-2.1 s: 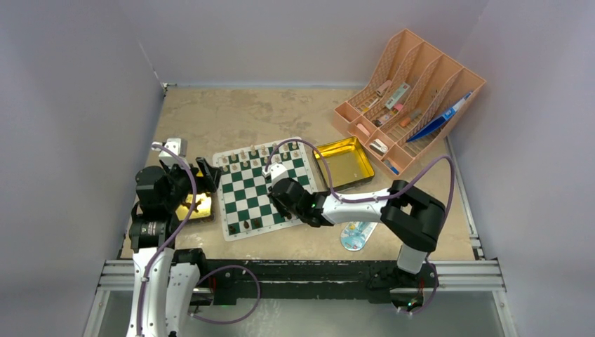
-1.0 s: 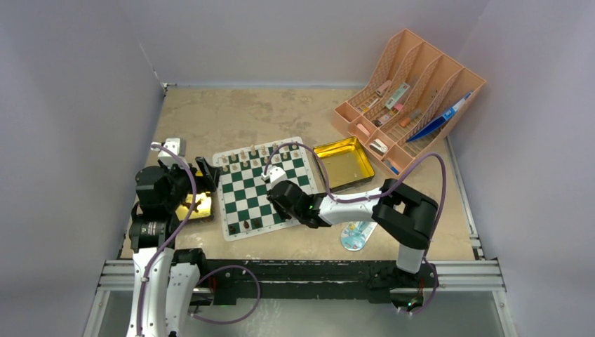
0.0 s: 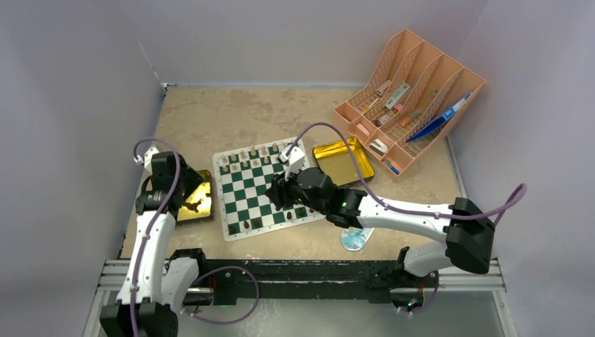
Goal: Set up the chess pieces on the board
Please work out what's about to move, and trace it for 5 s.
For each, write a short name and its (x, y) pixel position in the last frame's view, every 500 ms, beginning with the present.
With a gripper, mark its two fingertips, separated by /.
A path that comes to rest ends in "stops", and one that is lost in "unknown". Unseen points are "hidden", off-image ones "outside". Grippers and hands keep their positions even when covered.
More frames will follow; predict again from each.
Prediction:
dark chess pawn: (206, 195) (206, 195) (206, 195) (206, 195) (204, 193) (197, 182) (205, 163) (244, 160) (273, 172) (274, 178) (275, 180)
robot's left gripper: (190, 186)/(199, 176) (200, 193)/(201, 183) (203, 201)/(204, 193) (203, 197)/(204, 189) (206, 199)/(207, 192) (202, 196)/(202, 195) (194, 159)/(195, 158) (252, 155)/(252, 155) (273, 169)/(273, 170) (273, 174)/(273, 174) (273, 176)/(274, 179)
robot's right gripper: (265, 191)/(276, 184) (269, 188)/(278, 180) (272, 188)/(281, 180) (273, 187)/(281, 179) (272, 187)/(281, 180) (275, 185)/(284, 177) (274, 187)/(283, 179) (269, 185)/(282, 173) (268, 179)/(277, 171) (273, 178)/(273, 178) (275, 182)/(275, 181)

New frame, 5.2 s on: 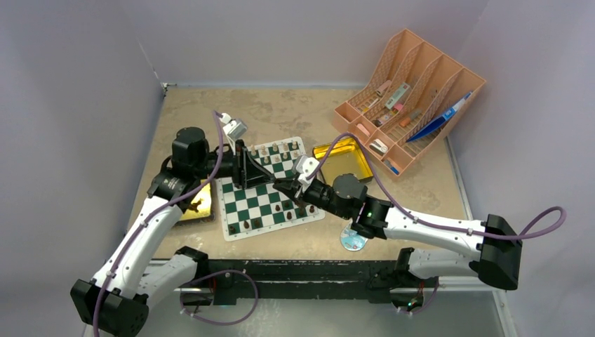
dark chess pawn: (275, 181) (275, 181) (272, 180) hidden hidden hidden (266, 210) stops
robot's left gripper: (272, 174)/(275, 178) (274, 176)/(276, 178) (272, 175)/(273, 176) (269, 174)/(270, 175) (259, 196)/(260, 196) (261, 203)/(263, 203) (264, 203)/(265, 203) (264, 204)/(266, 204) (264, 205)/(266, 205) (262, 206)/(267, 206) (261, 196)/(273, 196)
robot's right gripper: (275, 182)/(275, 181) (274, 184)/(274, 183) (271, 193)/(283, 175) (297, 189)/(318, 167) (308, 183)/(330, 164) stops

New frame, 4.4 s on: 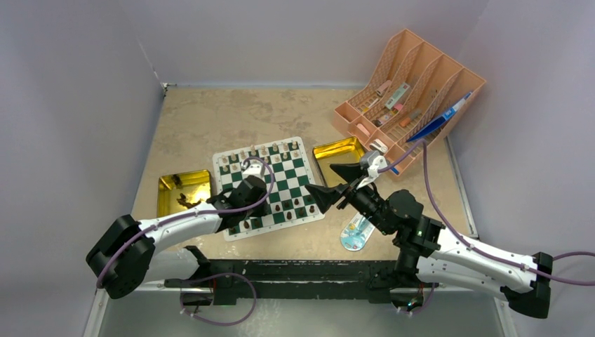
robot's left gripper: (262, 205)/(267, 205) (261, 198)/(272, 198) (243, 173)/(264, 169) (192, 172)/(204, 159) (177, 185)/(182, 174) (165, 179)/(171, 172) (166, 176)/(170, 172) (169, 177)/(172, 174) stops
robot's right gripper: (307, 183)/(329, 164) (305, 185)/(327, 166) (299, 191)/(320, 170) (298, 190)/(318, 170) (293, 191)/(313, 173) stops

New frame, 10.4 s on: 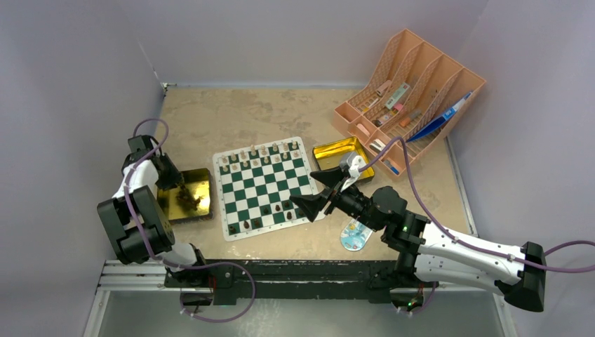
tall dark chess piece: (182, 186) (180, 182) (192, 169) (228, 175) hidden hidden hidden hidden hidden hidden hidden
robot's left gripper: (177, 184)/(182, 181) (176, 181)/(178, 179) (181, 167)/(184, 165) (226, 166)/(229, 166) (265, 196)/(269, 197) (269, 212)/(273, 212) (266, 212)/(270, 213) (265, 213)/(268, 213) (269, 213)/(272, 213) (270, 213)/(274, 214) (274, 213)/(277, 214)
robot's right gripper: (291, 195)/(309, 173) (291, 195)/(309, 173) (293, 196)/(312, 176) (300, 194)/(320, 178) (313, 192)/(336, 179) stops

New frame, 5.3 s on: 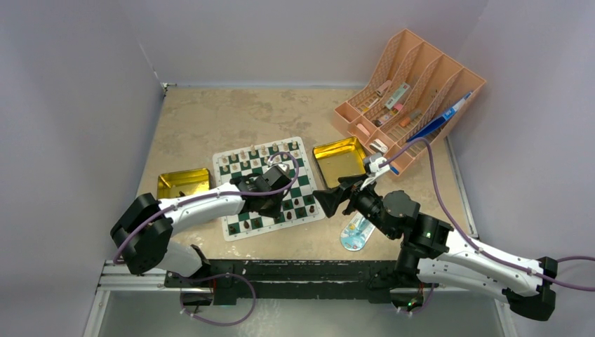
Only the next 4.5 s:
robot's left gripper: (275, 213)/(278, 214) (276, 213)/(279, 214) (278, 212)/(281, 213) (277, 208)/(287, 210) (268, 192)/(281, 193) (213, 161)/(225, 155) (175, 183)/(181, 172) (174, 195)/(177, 189) (178, 195)/(181, 190) (179, 194)/(180, 192)
robot's right gripper: (314, 190)/(338, 178) (314, 190)/(338, 178) (313, 192)/(336, 179) (313, 191)/(336, 178) (312, 191)/(334, 178) (308, 192)/(329, 177) (298, 196)/(318, 179) stops

